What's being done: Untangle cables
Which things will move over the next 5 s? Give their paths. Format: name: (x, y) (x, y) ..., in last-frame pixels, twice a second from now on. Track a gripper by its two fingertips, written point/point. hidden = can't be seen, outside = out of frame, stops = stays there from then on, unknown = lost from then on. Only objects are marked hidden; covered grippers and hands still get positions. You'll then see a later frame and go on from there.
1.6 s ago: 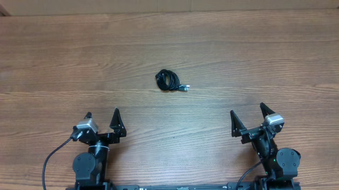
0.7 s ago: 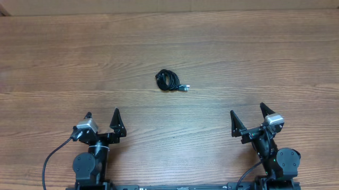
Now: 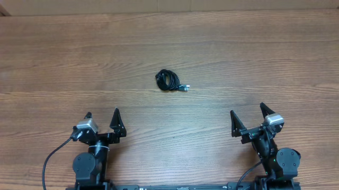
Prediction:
robot's left gripper: (91, 113)/(116, 109) (91, 113)/(116, 109) (91, 113)/(116, 109) (91, 113)/(116, 109) (91, 113)/(116, 109) (105, 105)/(123, 109) (106, 90)/(132, 92) (128, 108)/(148, 101) (118, 111)/(140, 100) (118, 114)/(141, 103) (118, 115)/(141, 104)
robot's right gripper: (234, 111)/(260, 104) (234, 111)/(260, 104) (234, 111)/(260, 104) (234, 111)/(260, 104) (234, 111)/(260, 104) (222, 123)/(239, 107) (237, 111)/(263, 103) (208, 94)/(222, 94) (178, 69)/(195, 70) (166, 76)/(178, 77) (165, 83)/(169, 83)

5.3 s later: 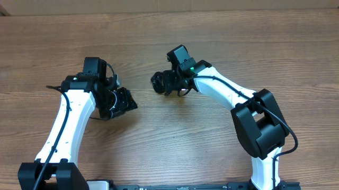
black cable with silver USB plug: (160, 83) (153, 88) (145, 93) (145, 106) (152, 125) stops
second black cable: (160, 83) (153, 88) (145, 93) (145, 106) (152, 125) stops
robot's left gripper: (126, 112)/(136, 107) (138, 91)/(155, 85) (143, 92)/(144, 92) (135, 96)/(138, 94) (134, 105)/(148, 100) (154, 122)/(172, 123) (142, 111)/(160, 113) (150, 113)/(155, 112) (148, 112)/(157, 109) (134, 105)/(152, 100) (92, 104)/(115, 89)
robot's right gripper: (166, 84)/(167, 84) (166, 83)/(166, 83) (164, 83)/(164, 83) (168, 86)/(184, 89) (166, 89)/(189, 92) (202, 86)/(227, 95) (201, 86)/(226, 94) (198, 84)/(224, 92) (192, 86)/(217, 92) (190, 87)/(215, 93) (152, 125)/(170, 117)

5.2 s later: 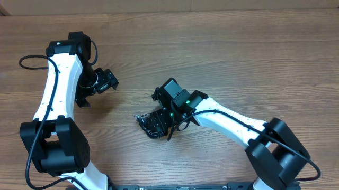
black cable with silver USB plug: (153, 126) (153, 126) (157, 80) (156, 78) (136, 97) (135, 97) (140, 91) (159, 74) (161, 81) (164, 86) (173, 68)
second black cable: (153, 126) (153, 126) (157, 80) (156, 78) (136, 97) (135, 97) (140, 91) (159, 74) (161, 81) (164, 86) (173, 68)
robot's left gripper: (91, 105)/(114, 90) (92, 107)/(114, 92) (133, 97)/(149, 90) (146, 90)/(150, 89) (133, 89)/(134, 89) (125, 102)/(137, 97) (132, 92)/(135, 90) (157, 69)/(157, 69) (163, 67)/(164, 67) (145, 85)/(145, 85) (168, 62)/(168, 62)
robot's right gripper: (152, 126)/(165, 120) (158, 122)/(161, 121) (159, 74)/(159, 74) (156, 72)/(156, 72) (176, 70)/(180, 73) (173, 81)/(194, 89) (173, 83)/(195, 91) (165, 84)/(188, 91) (164, 81)/(180, 85) (195, 81)/(195, 81) (167, 78)/(186, 83)

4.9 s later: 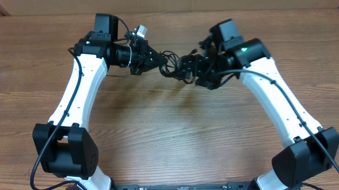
black cable with silver USB plug: (174, 66) (172, 75) (168, 80) (166, 85) (169, 79) (169, 71) (162, 81) (161, 83) (166, 83) (163, 90) (138, 95)
second black cable: (174, 66) (172, 75) (168, 80) (166, 85) (169, 79) (169, 71) (162, 81) (161, 83) (166, 83) (164, 90) (138, 95)
robot's left gripper: (166, 60)/(166, 60) (171, 66)/(171, 66) (170, 70)/(170, 70) (150, 72)/(174, 66) (160, 74)/(161, 74) (165, 57)/(166, 56) (154, 64)/(155, 63) (148, 69)/(148, 69) (158, 65)/(158, 65) (161, 69)/(162, 69) (124, 78)/(125, 77)
robot's right gripper: (176, 76)/(194, 83) (172, 79)/(182, 81) (179, 72)/(194, 76) (195, 74)/(218, 85) (212, 72)/(235, 84) (182, 73)/(204, 82) (175, 72)/(196, 81) (173, 74)/(194, 83) (175, 84)/(191, 88) (194, 88)/(194, 88) (196, 68)/(196, 68)

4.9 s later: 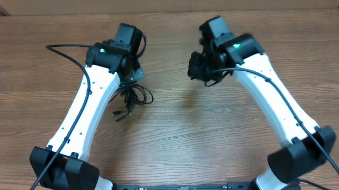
black cable with silver USB plug: (132, 97) (160, 85) (161, 83) (130, 95) (154, 85) (161, 85) (169, 91) (191, 99) (189, 97) (181, 91) (168, 84)
second black cable: (132, 97) (163, 85) (164, 83) (132, 96) (158, 86) (166, 86) (173, 92) (195, 99) (193, 97) (185, 92) (173, 87)
robot's left gripper: (126, 79)/(126, 78) (152, 66)/(152, 66) (156, 64)/(156, 64) (121, 81)/(122, 80) (153, 60)/(153, 60) (160, 63)/(160, 63) (127, 80)/(139, 74) (128, 83)/(153, 72) (120, 83)/(145, 71) (120, 83)/(144, 71) (137, 78)/(157, 71)
robot's right gripper: (192, 75)/(192, 75) (181, 71)/(200, 77) (188, 85)/(188, 86) (193, 80)/(193, 80) (182, 77)/(198, 83) (185, 81)/(188, 81) (202, 80)/(202, 80) (199, 75)/(213, 80) (197, 100)/(212, 103) (201, 105)/(201, 105) (172, 86)/(172, 86)

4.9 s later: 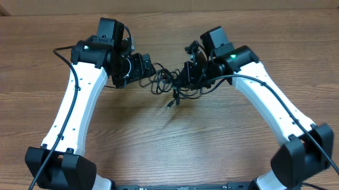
black cable with silver USB plug: (168, 83) (165, 87) (159, 89) (149, 72) (132, 64) (115, 77) (104, 82) (120, 59) (126, 45) (117, 47) (133, 51)
second black cable: (174, 86) (172, 89) (174, 90) (181, 86) (183, 87) (184, 92) (184, 97) (179, 102) (176, 106) (175, 110) (175, 112)
robot's left gripper: (135, 79)/(155, 72) (148, 75)/(149, 74) (123, 81)/(123, 80) (112, 45)/(112, 45) (81, 42)/(81, 42) (35, 67)/(35, 67) (46, 52)/(46, 52) outside outside outside outside
robot's right gripper: (174, 84)/(174, 84) (170, 88)/(170, 88) (196, 92)/(196, 92) (214, 88)/(215, 88) (218, 87)/(219, 87) (221, 86)/(221, 86) (221, 84)/(222, 84) (200, 80)/(224, 88) (189, 89)/(214, 95) (187, 89)/(212, 95) (184, 66)/(211, 69)

